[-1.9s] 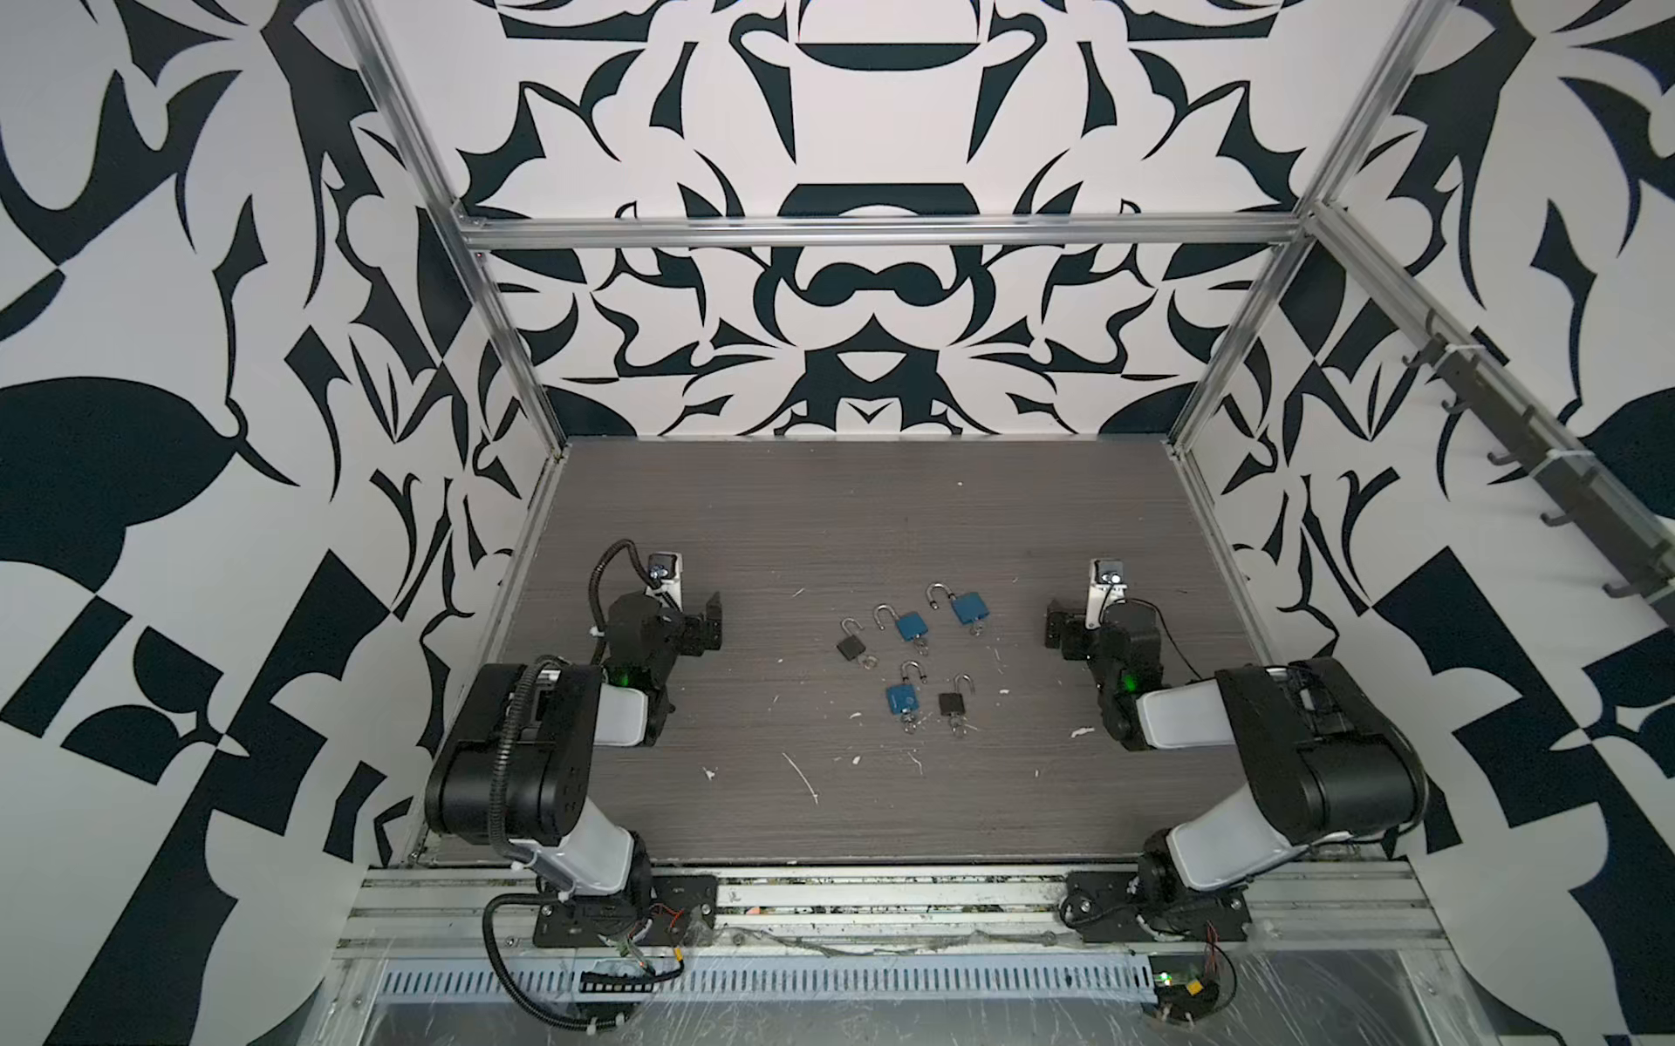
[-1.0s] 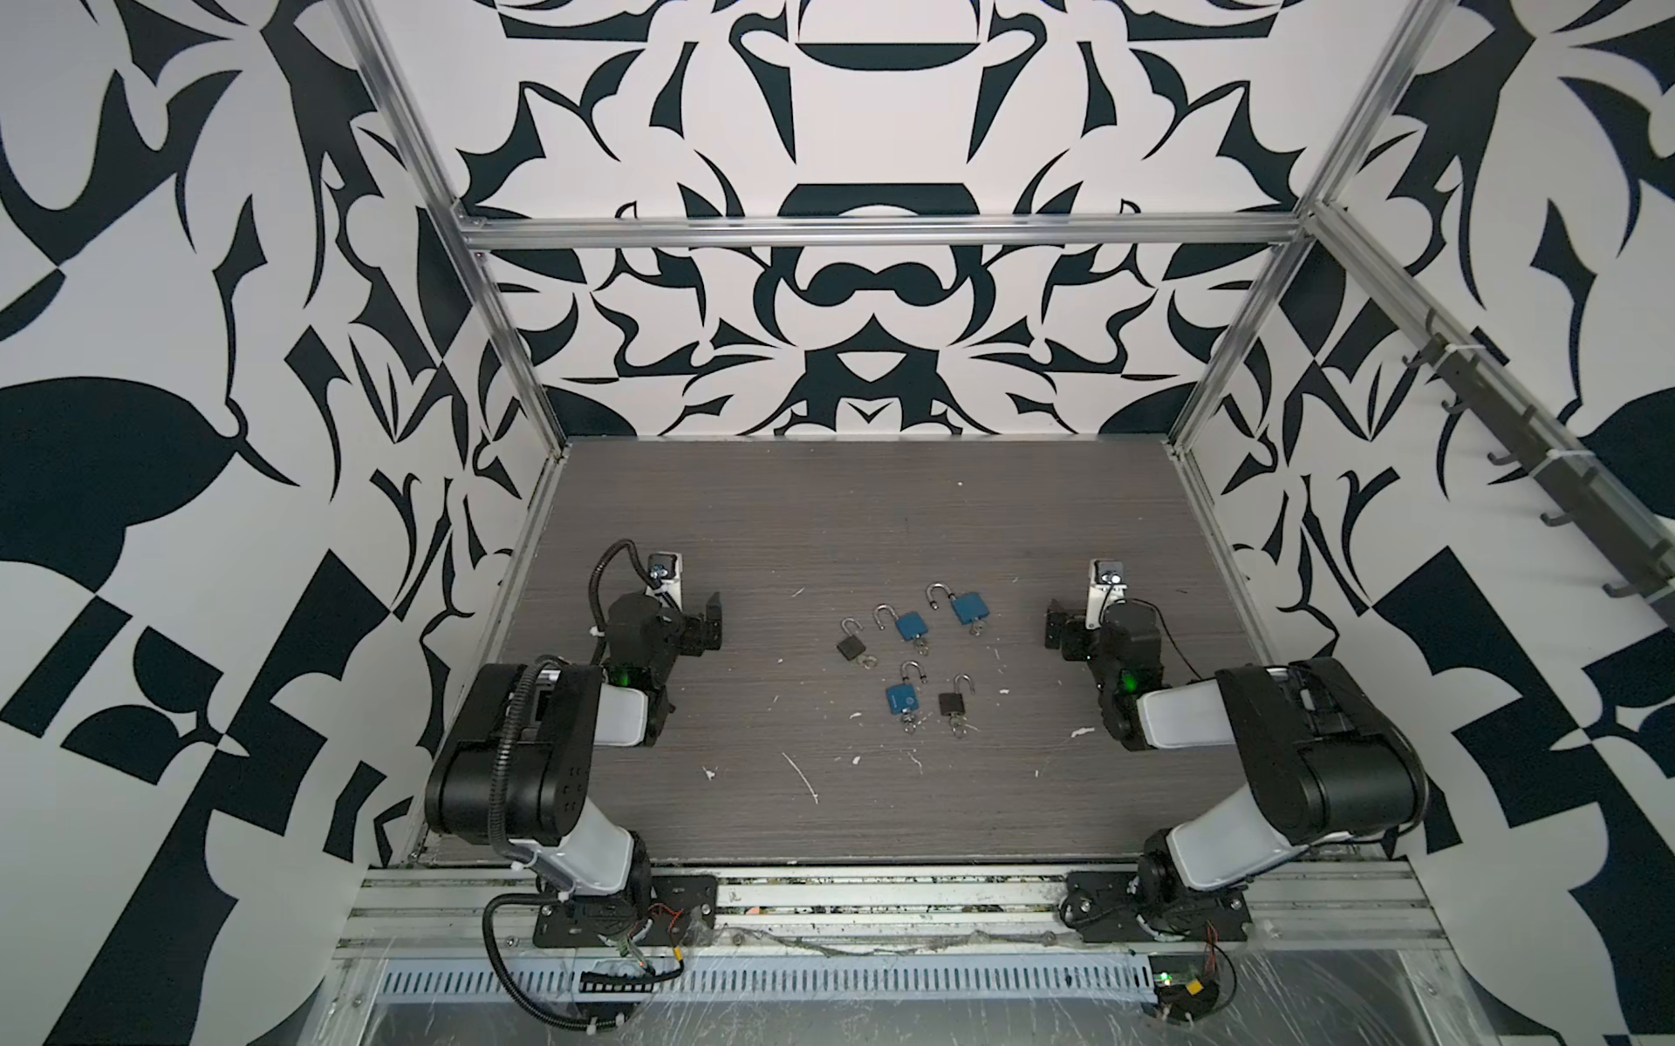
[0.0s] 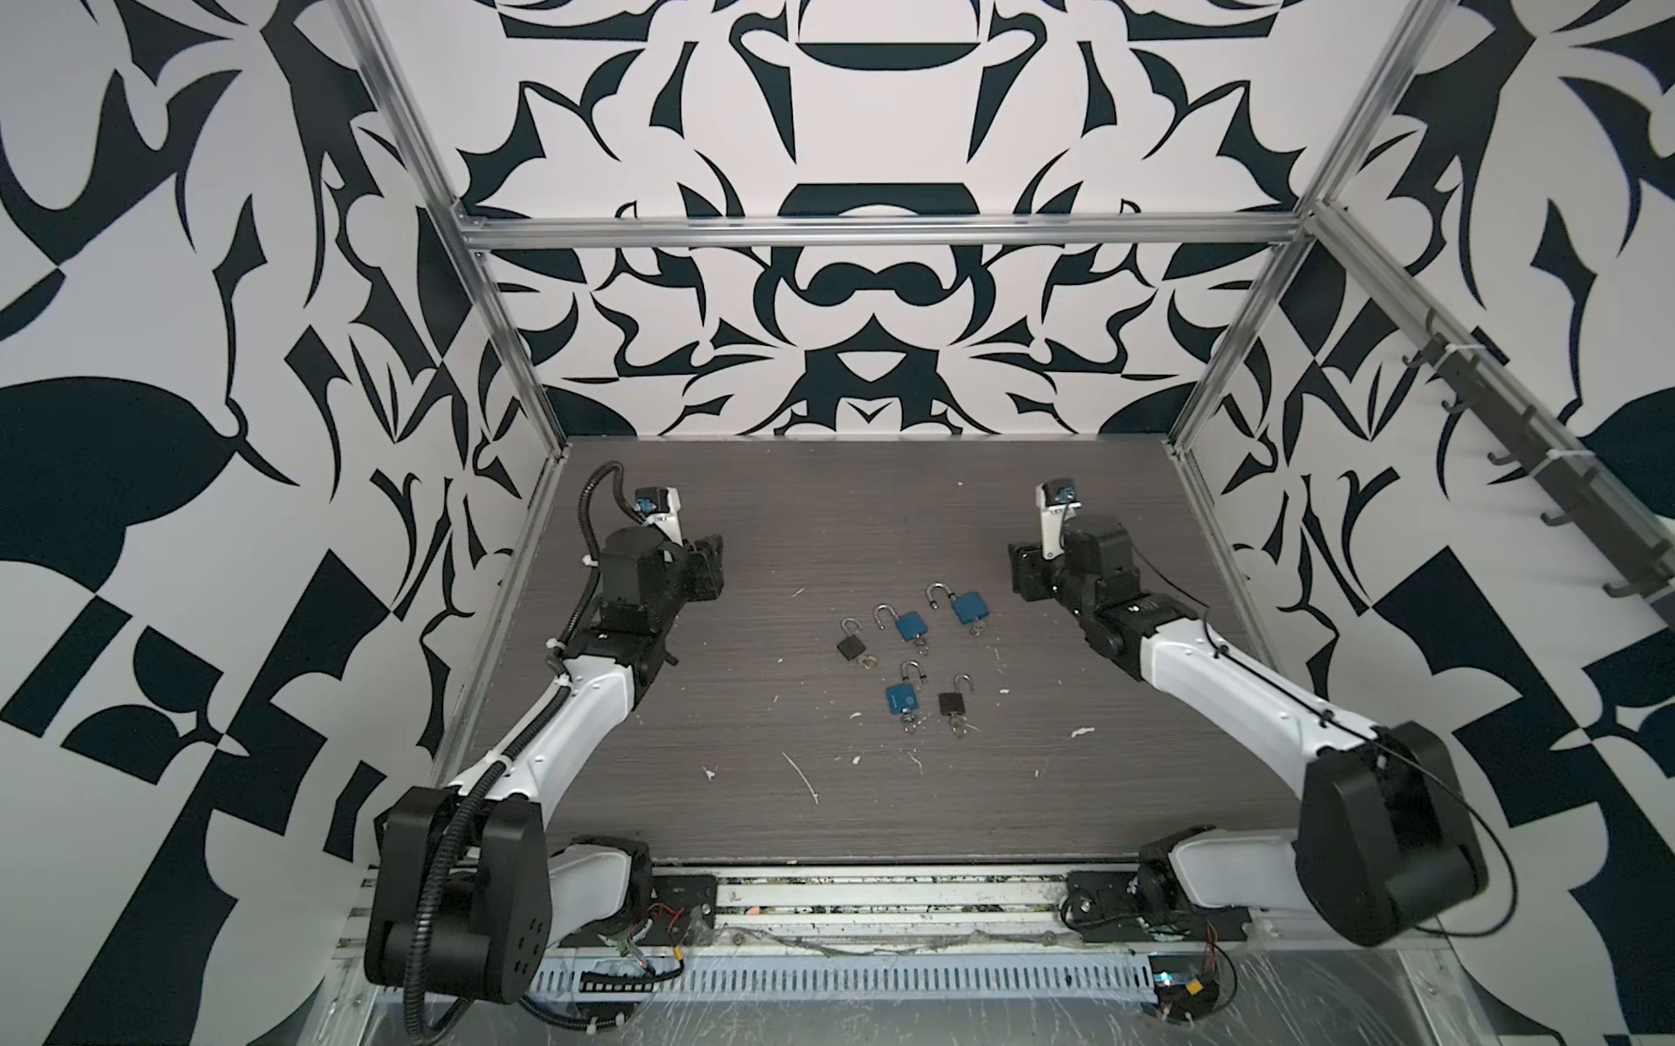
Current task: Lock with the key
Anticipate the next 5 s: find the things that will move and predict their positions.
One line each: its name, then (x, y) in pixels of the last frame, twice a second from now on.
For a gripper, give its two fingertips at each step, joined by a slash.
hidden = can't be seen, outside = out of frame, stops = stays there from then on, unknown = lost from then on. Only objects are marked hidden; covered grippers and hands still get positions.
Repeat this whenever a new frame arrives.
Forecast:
large blue padlock: (966, 604) (966, 604) (966, 604) (965, 604) (963, 603) (960, 601) (956, 601) (932, 593) (916, 601) stops
robot's left gripper: (692, 543)/(722, 540) (748, 560)/(777, 561) (758, 568)/(785, 568) (758, 564)/(785, 564) (759, 564)/(785, 563) (759, 564)/(785, 563) (759, 564)/(785, 563) (804, 569)/(826, 571) (857, 585)/(876, 585) (893, 594)/(908, 592) (898, 590)/(909, 588)
robot's right gripper: (1009, 550)/(1051, 544) (961, 610)/(993, 601) (953, 605)/(979, 598) (950, 603)/(977, 595) (952, 607)/(980, 599) (949, 607)/(976, 599) (947, 604)/(969, 597) (924, 593)/(946, 583) (906, 606)/(927, 595) stops

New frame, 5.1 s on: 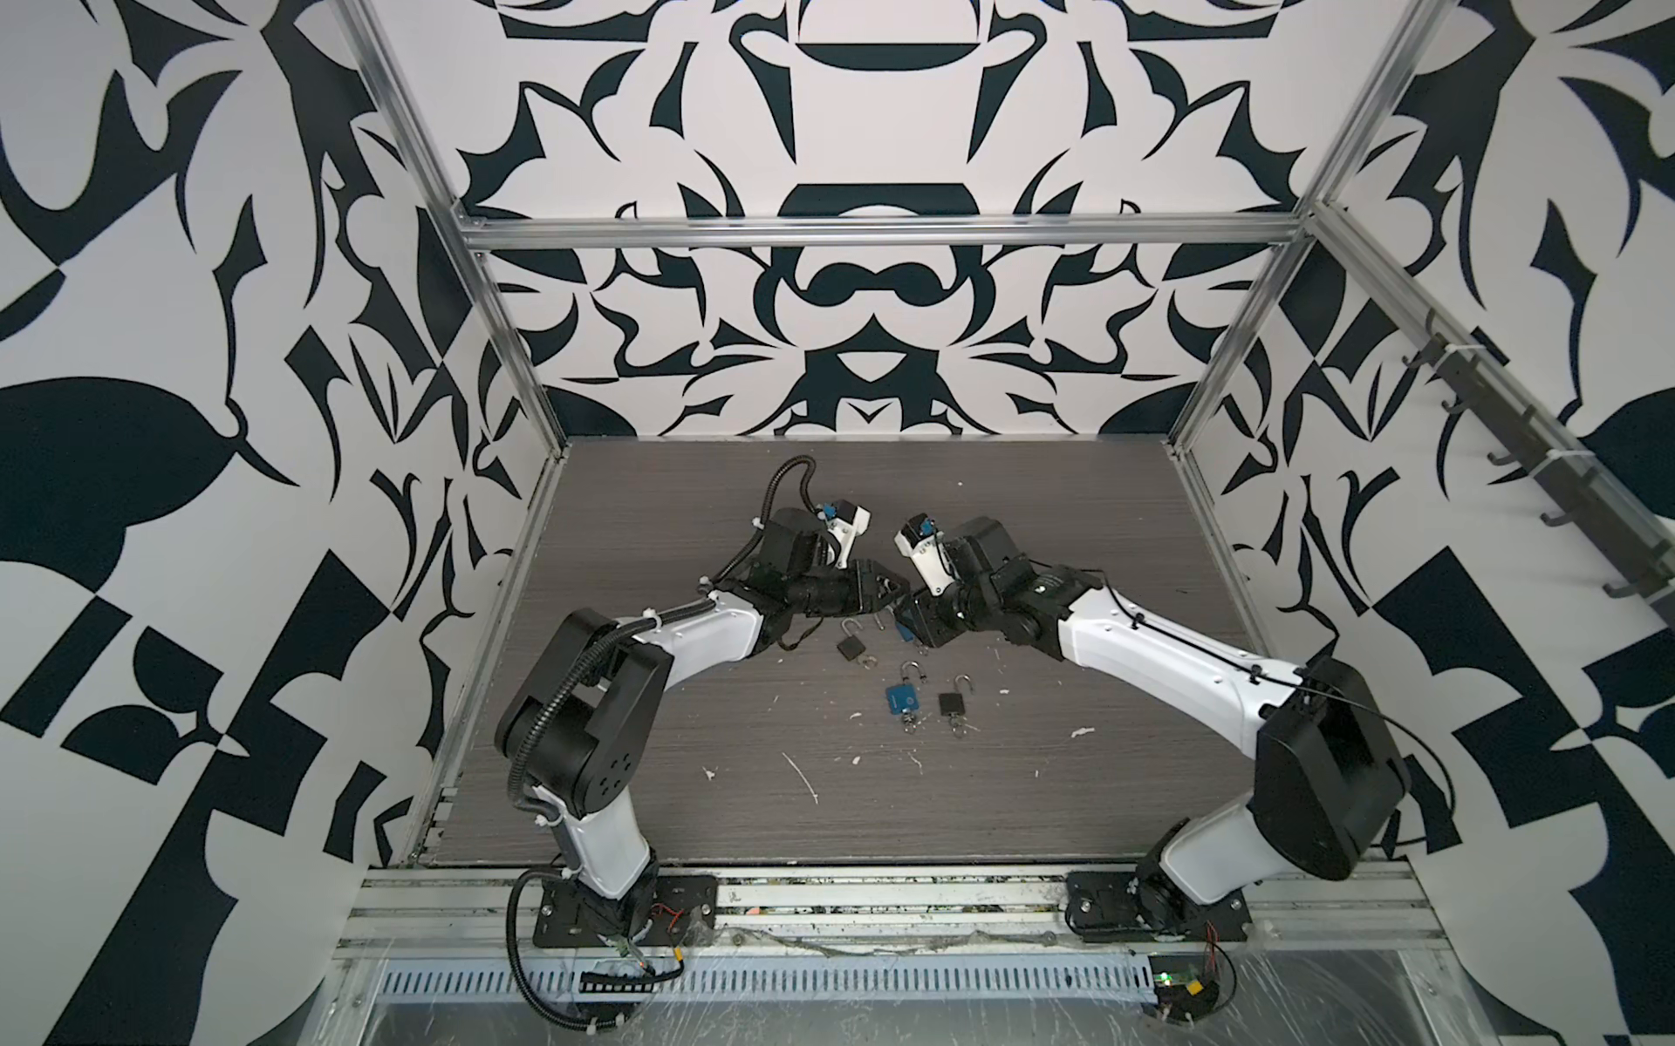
large blue padlock: (906, 609) (906, 607) (906, 604) (903, 600) (926, 580) (932, 575) (930, 574) (930, 580) (931, 592) stops
robot's left gripper: (899, 588)/(909, 586) (908, 579)/(910, 579) (902, 572)/(904, 572) (905, 559)/(907, 558) (934, 536)/(936, 535) (936, 539)/(938, 538) (935, 534)/(936, 533) (899, 518)/(913, 509) (894, 527)/(907, 529) (903, 555)/(910, 558) (897, 555)/(902, 557)
robot's right gripper: (897, 615)/(919, 602) (897, 617)/(918, 605) (897, 602)/(924, 589) (938, 595)/(961, 587) (923, 599)/(944, 586) (924, 582)/(938, 573) (922, 578)/(927, 575) (925, 582)/(931, 579) (919, 609)/(922, 607) stops

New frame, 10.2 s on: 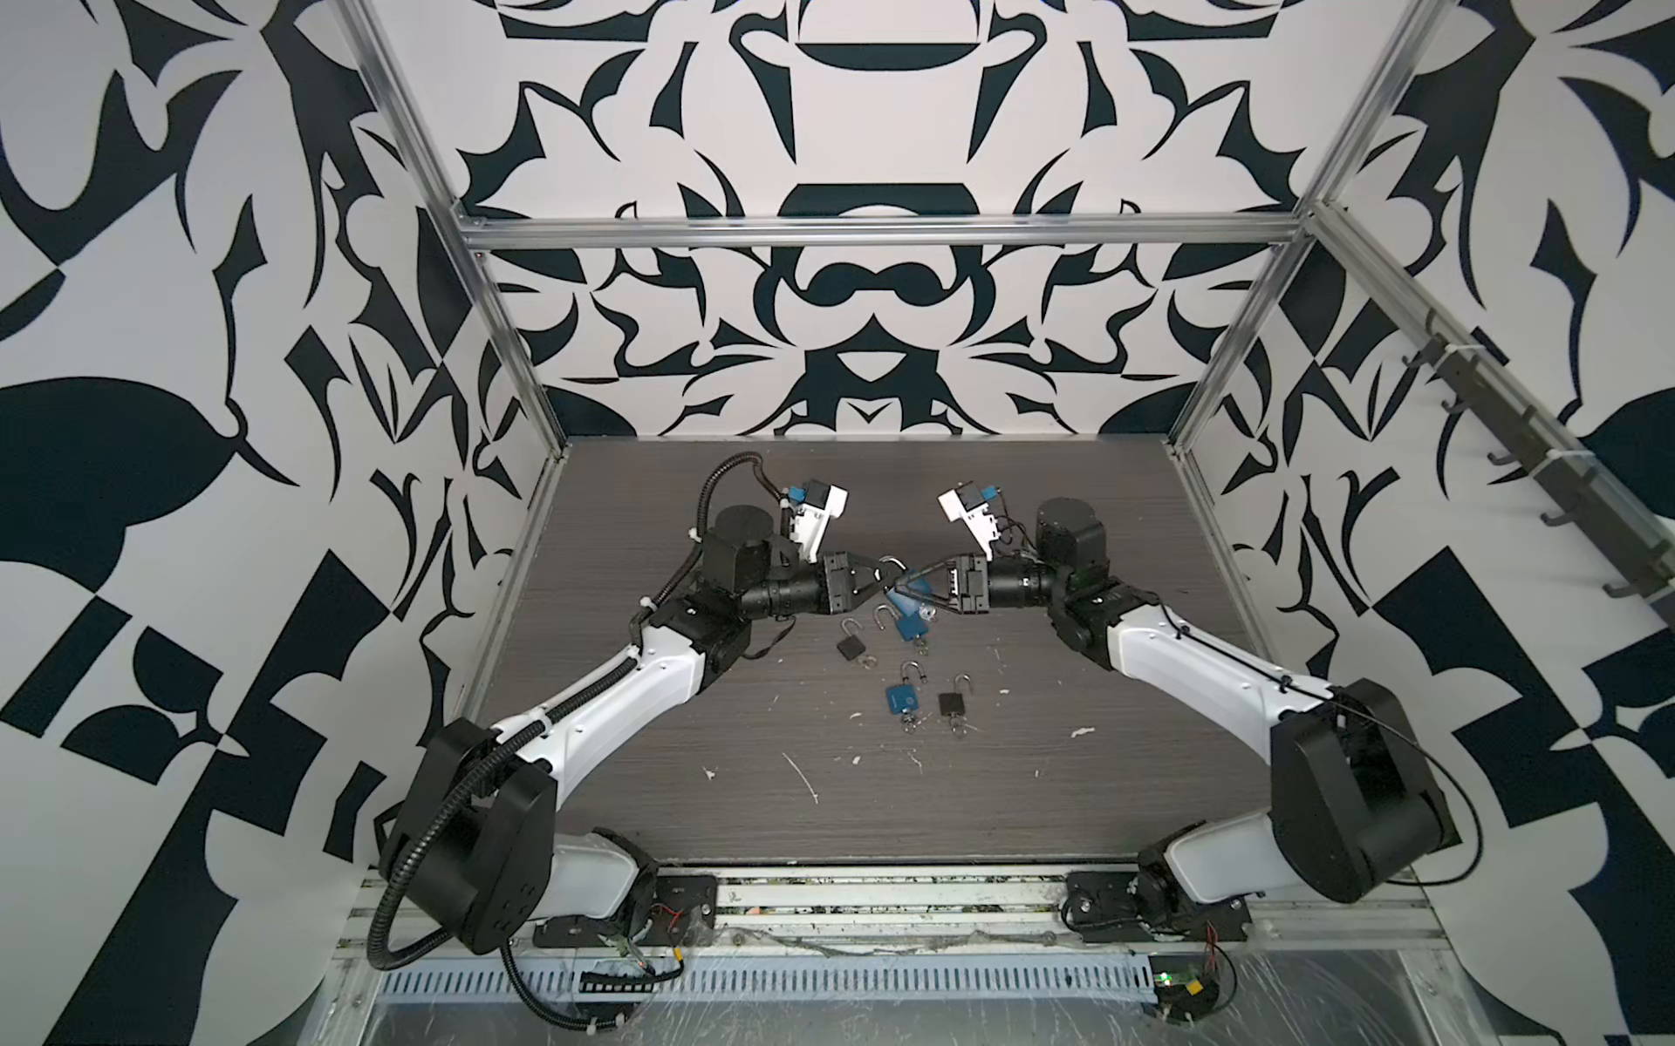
large blue padlock: (906, 591) (892, 586) (894, 572) (895, 563) (893, 555) (888, 552) (850, 522) (886, 553) (943, 574) (992, 589) (1001, 604)
silver key: (924, 612) (911, 607) (912, 593) (913, 584) (912, 576) (907, 569) (906, 574) (987, 548) (1047, 552) (1085, 565) (1081, 576)
robot's left gripper: (896, 572)/(897, 572) (880, 567)/(882, 567) (881, 550)/(882, 550) (882, 547)/(883, 547) (880, 536)/(881, 536) (874, 532)/(876, 532) (823, 499)/(825, 498) (869, 537)/(870, 537) (959, 555)/(960, 555) (993, 573)/(995, 572) (998, 590)/(1000, 589)
robot's right gripper: (898, 583)/(901, 583) (916, 571)/(919, 571) (913, 581)/(915, 581) (909, 580)/(910, 581) (907, 580)/(907, 580) (906, 581)/(906, 581) (907, 596)/(907, 596) (987, 556)/(987, 556) (1071, 570)/(1071, 570) (1081, 579)/(1081, 579) (1079, 588)/(1079, 588)

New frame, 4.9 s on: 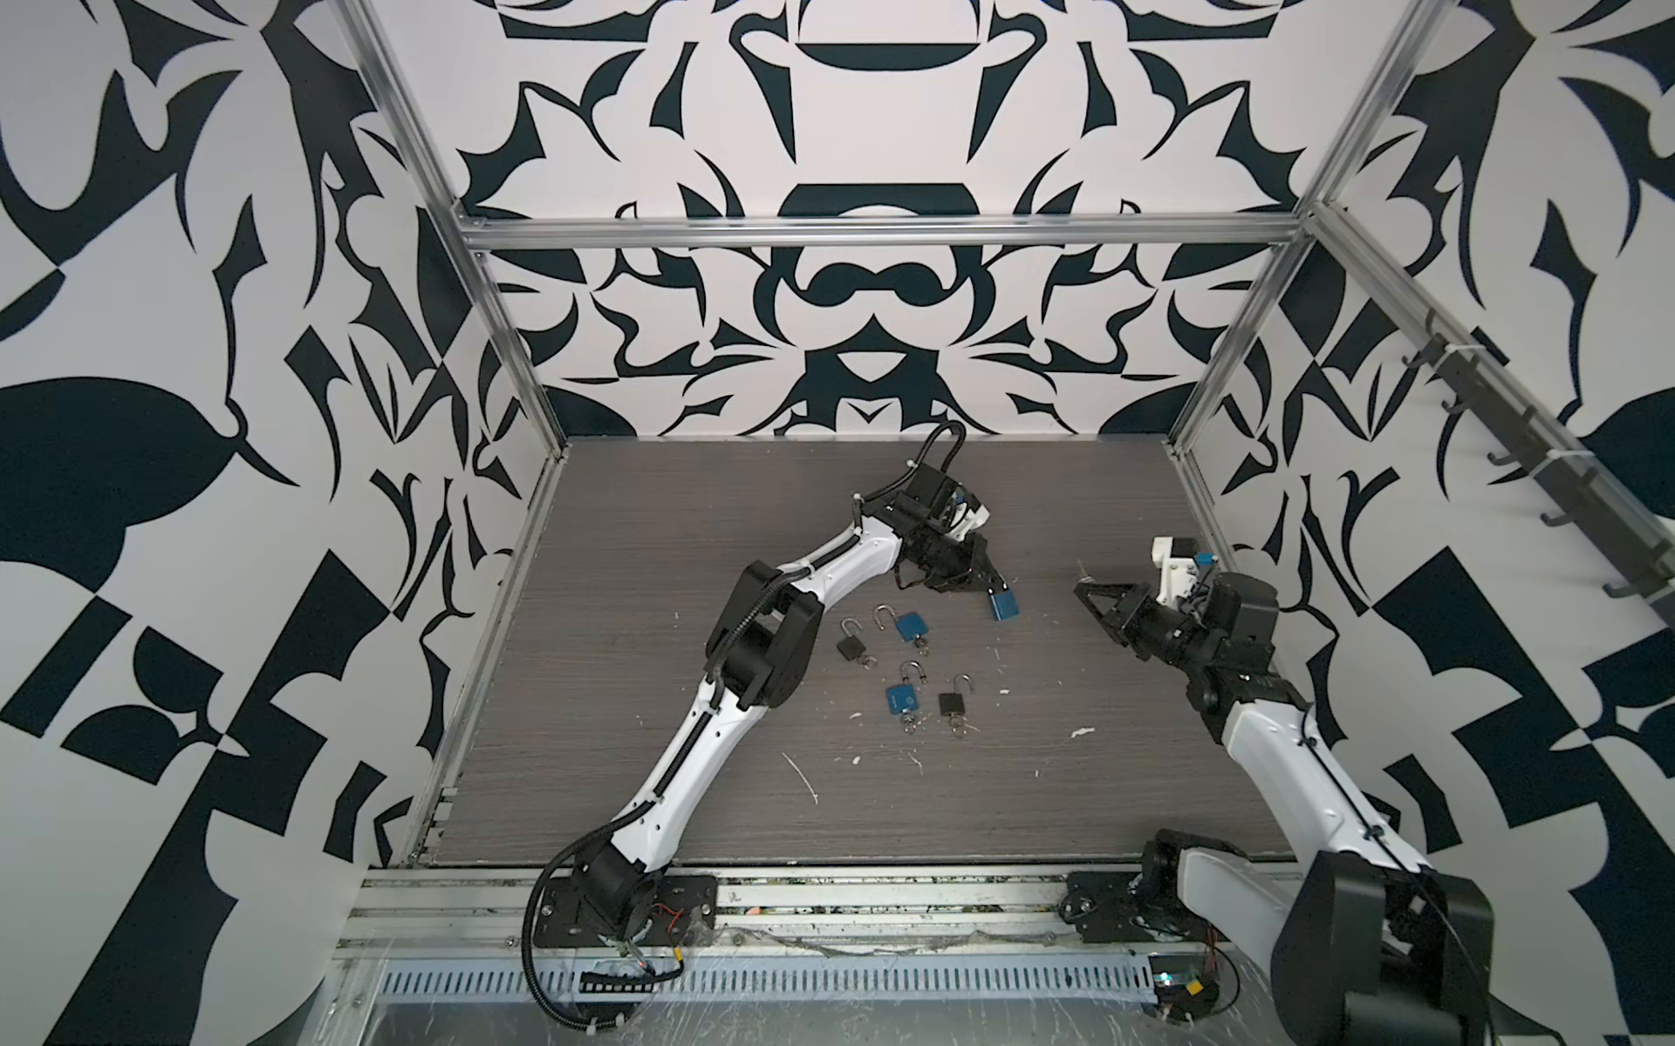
silver key: (1081, 575) (1079, 581) (1075, 590) (1047, 596) (1030, 596) (1019, 596) stops
robot's left gripper: (1000, 585)/(1002, 584) (992, 593)/(1003, 590) (965, 588)/(978, 584) (945, 530)/(959, 528) (899, 561)/(916, 561) (890, 554)/(907, 554) (888, 550)/(905, 549) (881, 546)/(896, 543) (872, 547)/(888, 545) (843, 551)/(861, 550) (834, 559)/(853, 558)
robot's right gripper: (1079, 588)/(1079, 588) (1077, 594)/(1077, 594) (1076, 598)/(1076, 598) (1045, 612)/(1045, 612) (1029, 605)/(1030, 605) (1019, 608)/(1019, 608) (1015, 607)/(1017, 610) (1012, 606)/(1018, 611) (1025, 585)/(1032, 591) (969, 660)/(986, 660) (948, 713)/(977, 710)

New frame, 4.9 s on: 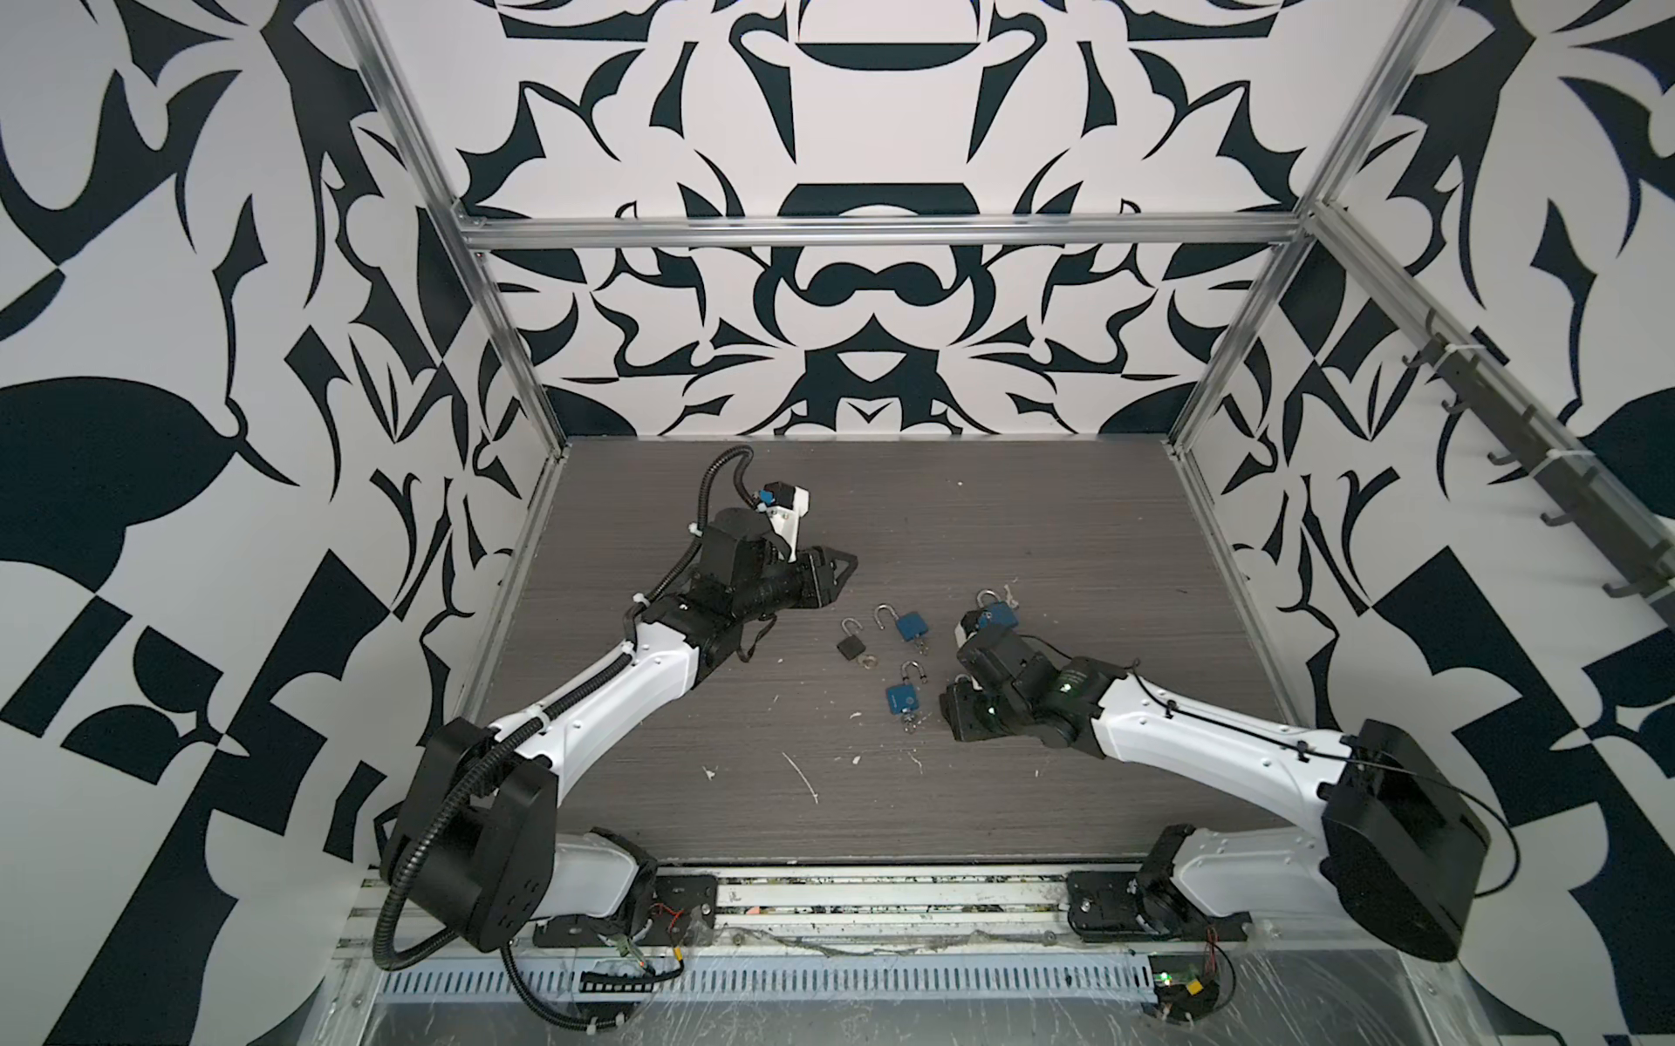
small black padlock: (953, 703) hidden hidden hidden hidden hidden hidden hidden (916, 651) stops
robot's left gripper: (836, 561)/(855, 560) (826, 560)/(845, 559) (819, 563)/(837, 561) (816, 565)/(835, 564) (814, 565)/(833, 563) (812, 575)/(831, 573) (830, 571)/(847, 569) (853, 600)/(868, 597) (896, 613)/(908, 610) (913, 617)/(923, 615) (920, 621)/(926, 620)
robot's right gripper: (947, 711)/(977, 707) (946, 714)/(974, 711) (938, 702)/(965, 700) (942, 704)/(966, 702) (943, 702)/(961, 701) (937, 677)/(955, 674) (917, 653)/(934, 647) (915, 656)/(930, 647) stops

